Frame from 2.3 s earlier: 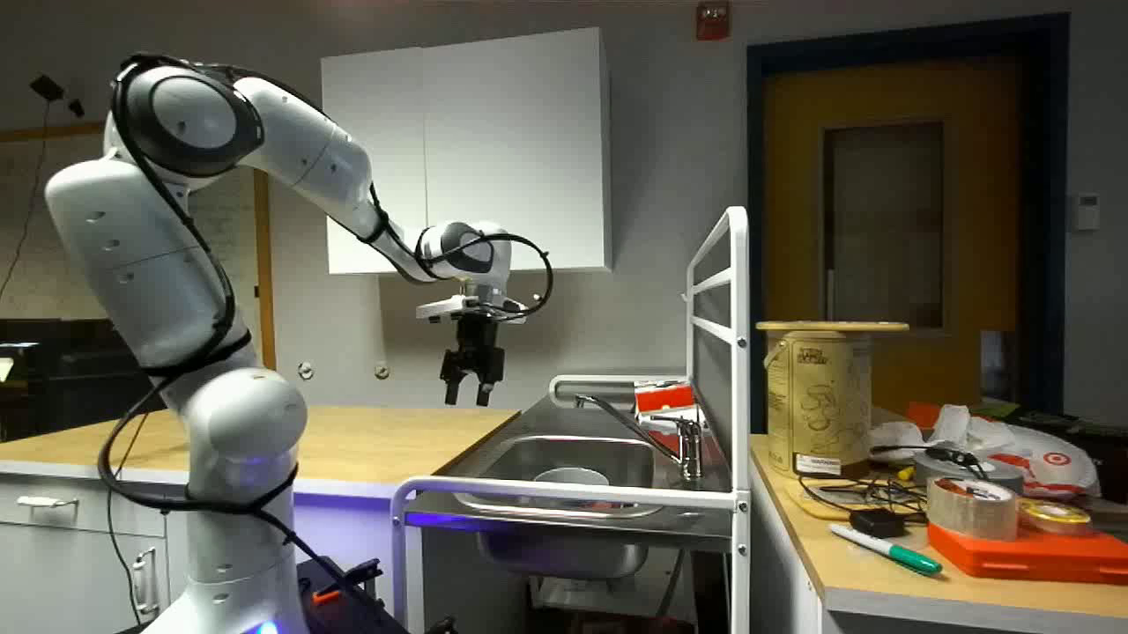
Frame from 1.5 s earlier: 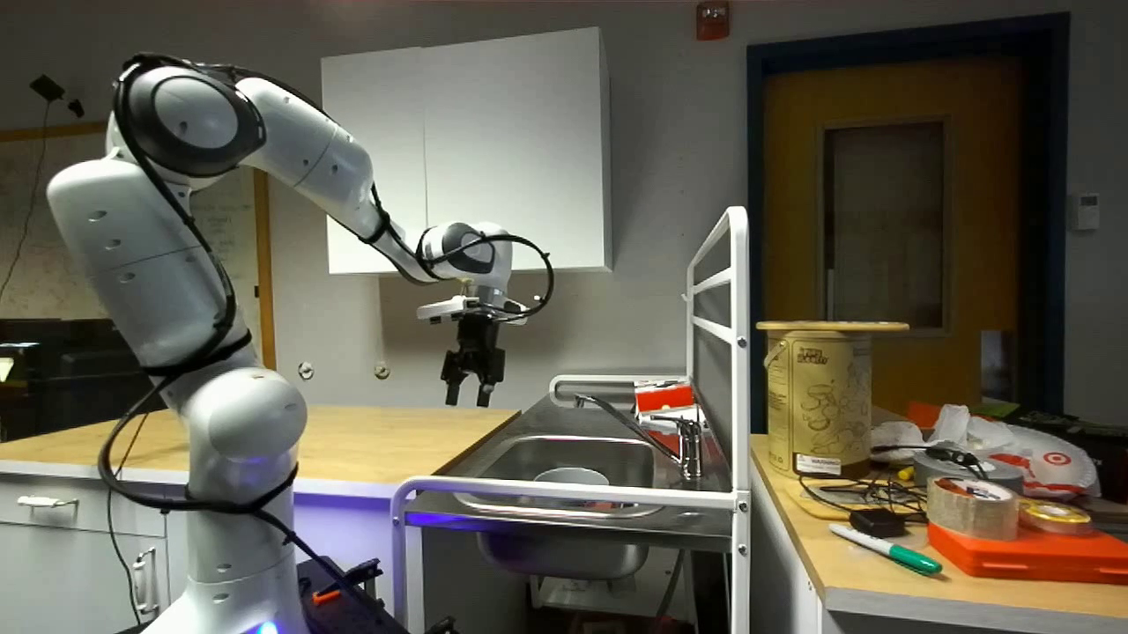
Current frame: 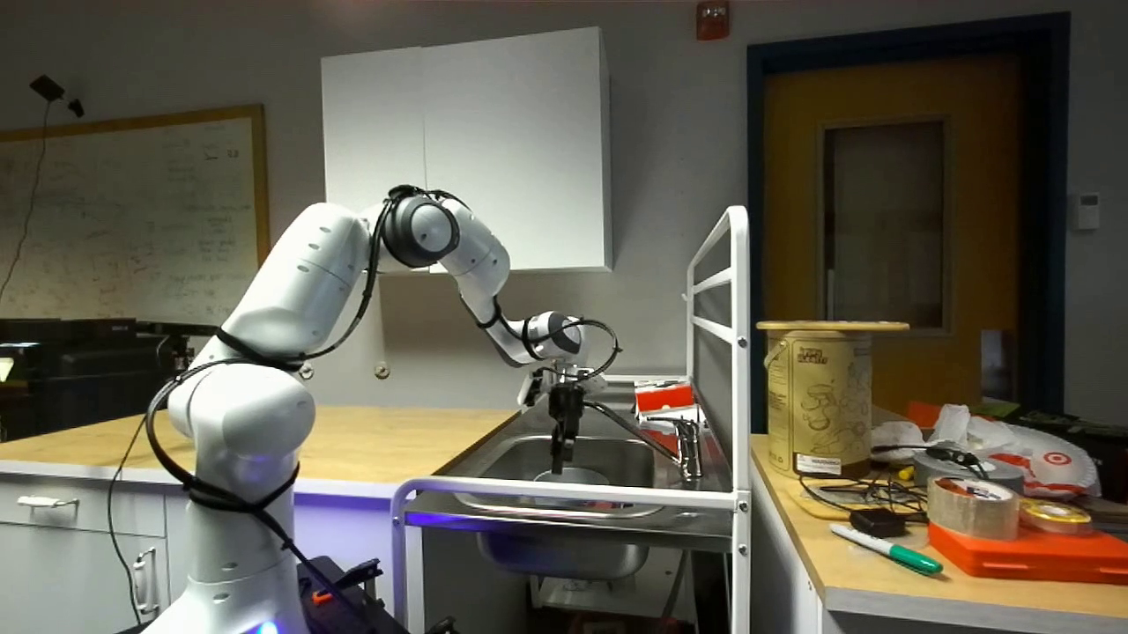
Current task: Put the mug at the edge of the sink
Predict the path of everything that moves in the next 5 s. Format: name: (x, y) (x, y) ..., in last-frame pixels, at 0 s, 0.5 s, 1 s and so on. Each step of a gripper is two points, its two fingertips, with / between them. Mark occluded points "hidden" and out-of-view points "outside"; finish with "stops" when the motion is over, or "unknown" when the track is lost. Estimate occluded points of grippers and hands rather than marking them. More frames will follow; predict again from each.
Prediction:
gripper: (568, 460)/(559, 474) (578, 489)/(565, 509) (578, 487)/(562, 502) (578, 495)/(562, 512) (589, 491)/(576, 513) (600, 496)/(593, 521) (599, 513)/(597, 521) (601, 510)/(601, 511) (604, 494)/(601, 506) (631, 469)/(621, 496) (648, 476)/(637, 496)

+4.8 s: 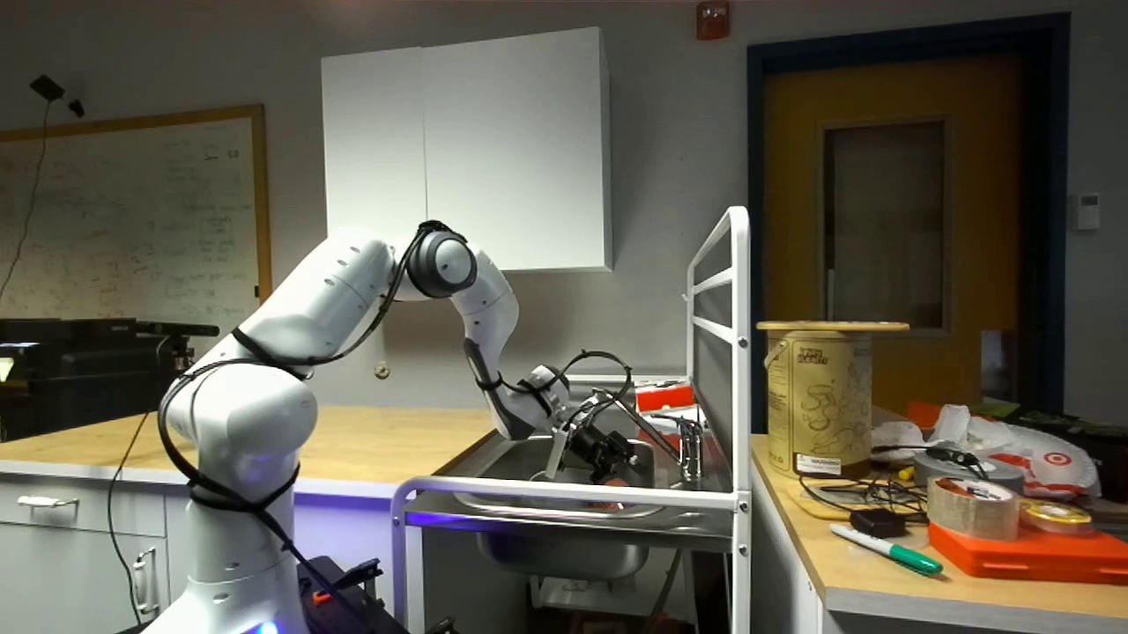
brown mug: (606, 514) (615, 506) (610, 505) (590, 505) (565, 501) (539, 482) (530, 453) (514, 432) (492, 421) (476, 422) (476, 426)
gripper: (646, 471)/(634, 496) (647, 488)/(640, 499) (636, 498)/(633, 502) (609, 506)/(607, 508) (576, 503)/(575, 505) (545, 482)/(544, 484) (542, 451)/(541, 452) (531, 430)/(529, 431) (510, 417)/(507, 418) (497, 420)/(494, 421) (501, 425)/(497, 425)

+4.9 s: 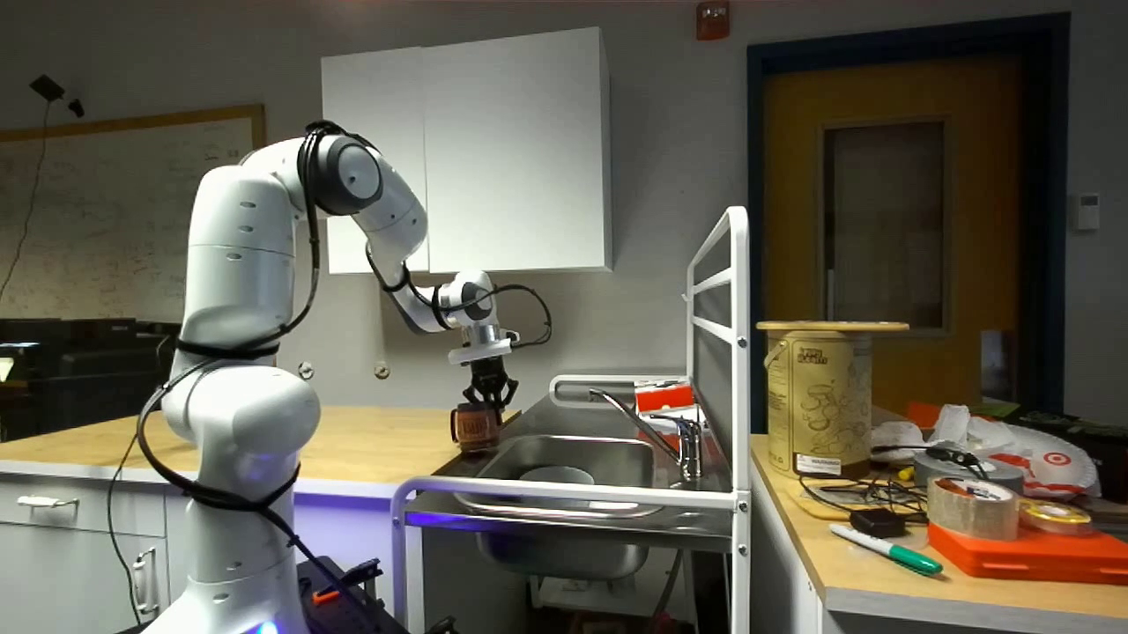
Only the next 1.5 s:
gripper: (500, 424)/(496, 425) (505, 426)/(502, 427) (510, 425)/(501, 427) (522, 417)/(493, 424)

